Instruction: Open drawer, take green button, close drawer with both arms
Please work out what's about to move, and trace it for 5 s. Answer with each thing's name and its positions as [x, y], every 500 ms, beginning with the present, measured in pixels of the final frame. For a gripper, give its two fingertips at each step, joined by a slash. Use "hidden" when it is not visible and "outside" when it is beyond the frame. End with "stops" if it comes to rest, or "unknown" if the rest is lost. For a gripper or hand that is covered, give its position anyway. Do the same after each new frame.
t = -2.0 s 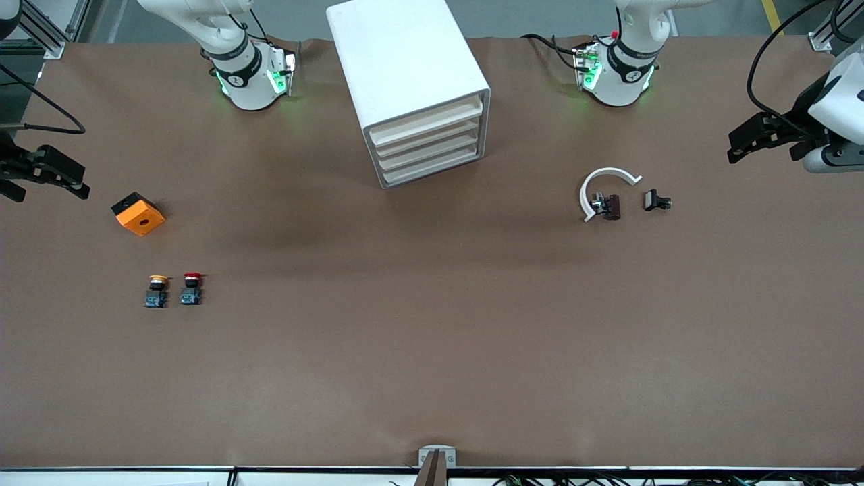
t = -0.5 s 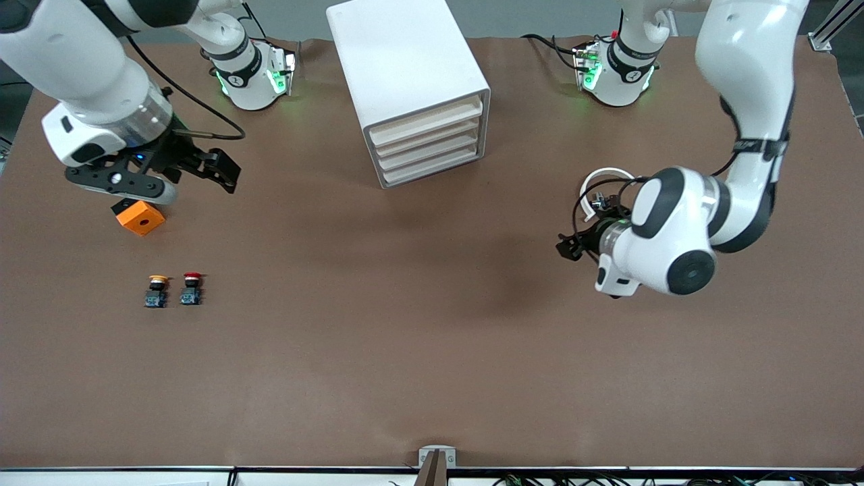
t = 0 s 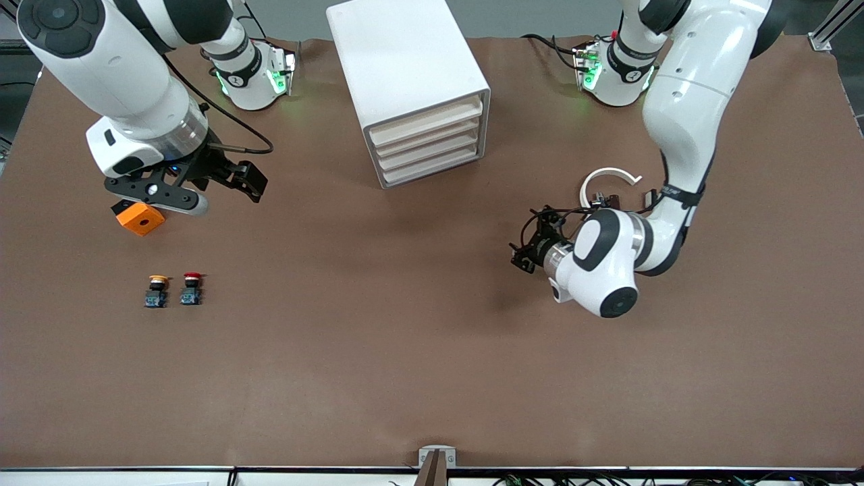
white drawer: [412, 108] [412, 108] [412, 108] [412, 108] [412, 108] [415, 116] [425, 139] [430, 151] stops
robot's left gripper: [511, 243]/[529, 211] [466, 218]/[476, 189] [444, 190]/[444, 166] [433, 161]/[431, 144] [432, 151]/[430, 139] [434, 148]/[434, 146] [449, 179]/[449, 177] [454, 197]/[453, 188] [467, 233]/[466, 204] [515, 270]/[519, 229] [542, 263]/[564, 224]
robot's right gripper: [208, 186]/[257, 197] [210, 191]/[259, 202] [210, 191]/[259, 202] [230, 184]/[277, 197] [274, 177]/[318, 195] [327, 169]/[367, 191] [383, 173]/[417, 197] [392, 183]/[423, 208] [399, 182]/[426, 208] [410, 169]/[436, 194] [414, 180]/[434, 199]

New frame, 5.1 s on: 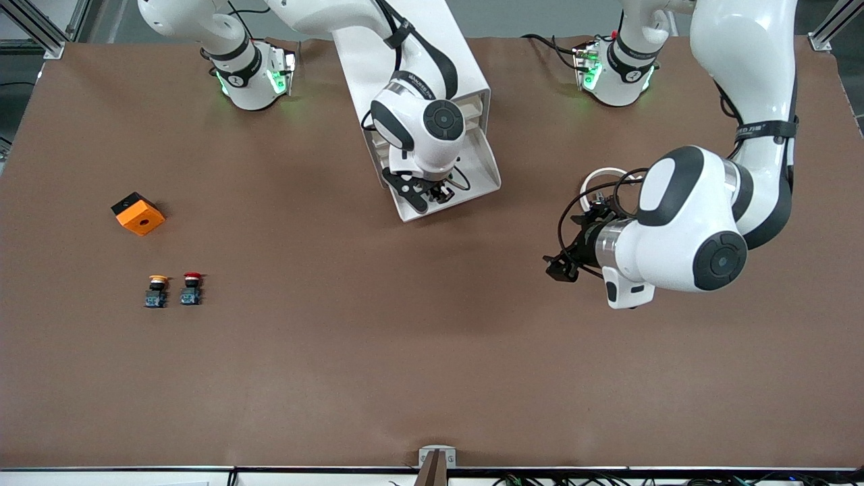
white drawer: [431, 153] [431, 153] [431, 153] [430, 152] [427, 146] [418, 121] [412, 108] stops
green push button: hidden hidden hidden hidden [253, 240] [224, 275] [225, 287] stops
robot's left gripper: [547, 258]/[572, 221] [531, 244]/[564, 219] [506, 228]/[541, 213] [477, 217]/[511, 207] [458, 204]/[491, 195] [433, 176]/[465, 167] [424, 163]/[456, 154] [460, 221]/[492, 204] [548, 240]/[584, 216] [637, 200]/[687, 186] [700, 195]/[752, 184]
robot's right gripper: [417, 183]/[432, 197] [420, 185]/[431, 195] [408, 182]/[420, 194] [325, 206]/[342, 216] [236, 265]/[255, 267] [209, 300]/[227, 298] [217, 308]/[234, 306] [215, 306]/[231, 305] [210, 305]/[238, 303] [182, 286]/[222, 284] [133, 236]/[180, 236]

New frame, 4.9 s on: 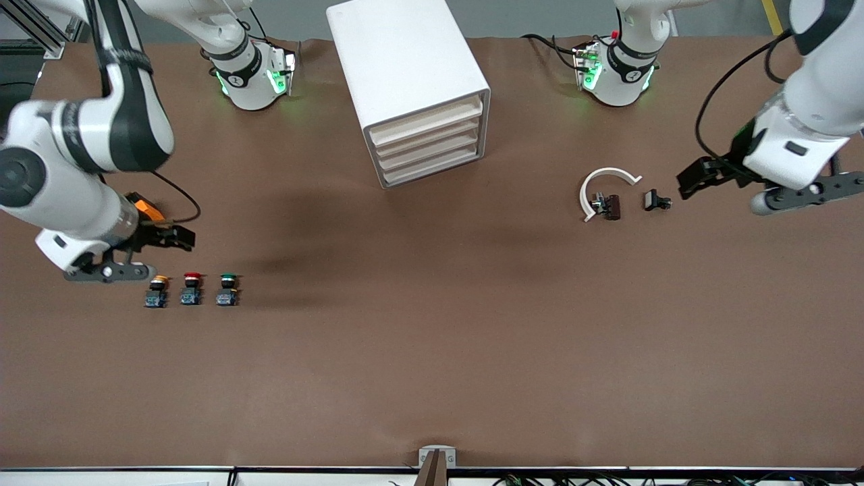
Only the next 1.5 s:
robot's left gripper: [684, 195]/[735, 184] [740, 188]/[794, 179] [734, 167]/[790, 161] [720, 160]/[777, 157]
robot's right gripper: [142, 248]/[188, 247] [91, 197]/[144, 198] [37, 188]/[92, 187] [19, 185]/[78, 184]

